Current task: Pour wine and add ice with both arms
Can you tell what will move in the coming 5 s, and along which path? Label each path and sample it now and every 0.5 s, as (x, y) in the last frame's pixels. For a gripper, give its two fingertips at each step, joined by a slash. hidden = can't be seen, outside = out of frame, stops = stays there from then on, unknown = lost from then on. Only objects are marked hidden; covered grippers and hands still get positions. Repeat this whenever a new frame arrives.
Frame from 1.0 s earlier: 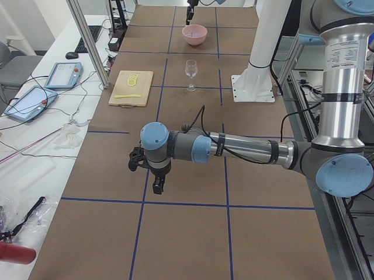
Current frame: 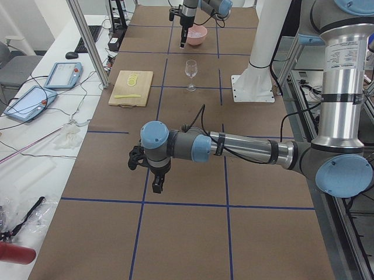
clear ice cube: (182, 47) (185, 58) (190, 60) (194, 61) (193, 60) (193, 60) (192, 65) (192, 70) (191, 74) stops
robot's left gripper: (160, 189)/(166, 170) (160, 190)/(166, 170) (160, 190)/(165, 170) (160, 190)/(165, 170) (160, 190)/(165, 170) (160, 190)/(165, 170) (160, 190)/(165, 171) (160, 191)/(165, 171) (160, 190)/(165, 170) (162, 192)/(167, 172) (165, 195)/(172, 176)
robot's right gripper: (176, 41)/(176, 39) (178, 53)/(178, 50) (183, 57)/(183, 55) (188, 56)/(188, 54) (188, 55)/(188, 53) (187, 56)/(187, 53) (187, 56)/(187, 54) (187, 58)/(187, 51) (186, 55)/(187, 47) (178, 37)/(177, 29) (174, 15)/(171, 9)

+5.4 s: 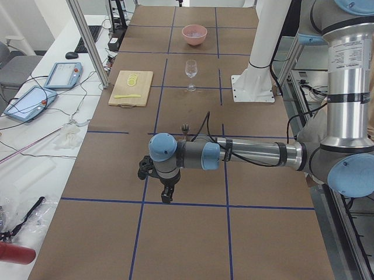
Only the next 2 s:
robot's right gripper: (179, 7)/(176, 1) (193, 8)/(191, 2) (195, 10)/(194, 5) stops

